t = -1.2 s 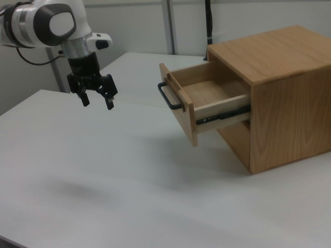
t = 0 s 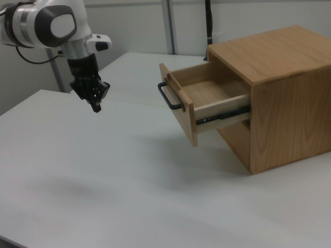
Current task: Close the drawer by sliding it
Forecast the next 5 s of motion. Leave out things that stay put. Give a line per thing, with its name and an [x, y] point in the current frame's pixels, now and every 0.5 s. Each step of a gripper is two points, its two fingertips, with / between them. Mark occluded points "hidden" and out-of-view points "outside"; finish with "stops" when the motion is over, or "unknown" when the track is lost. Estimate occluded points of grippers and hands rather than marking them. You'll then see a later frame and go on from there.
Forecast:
wooden drawer with black handle: [205, 100] [205, 100] [206, 99] [207, 99] [231, 93] [248, 88] [256, 86] stops
gripper: [99, 111]/[98, 110] [106, 113]/[106, 113] [132, 110]/[132, 109] [163, 106]/[162, 106] [189, 100]/[189, 99] [211, 93]/[211, 92] [217, 89]/[217, 88] [208, 90]/[208, 90] [150, 94]/[150, 93] [103, 101]/[102, 101] [106, 104]/[94, 103]

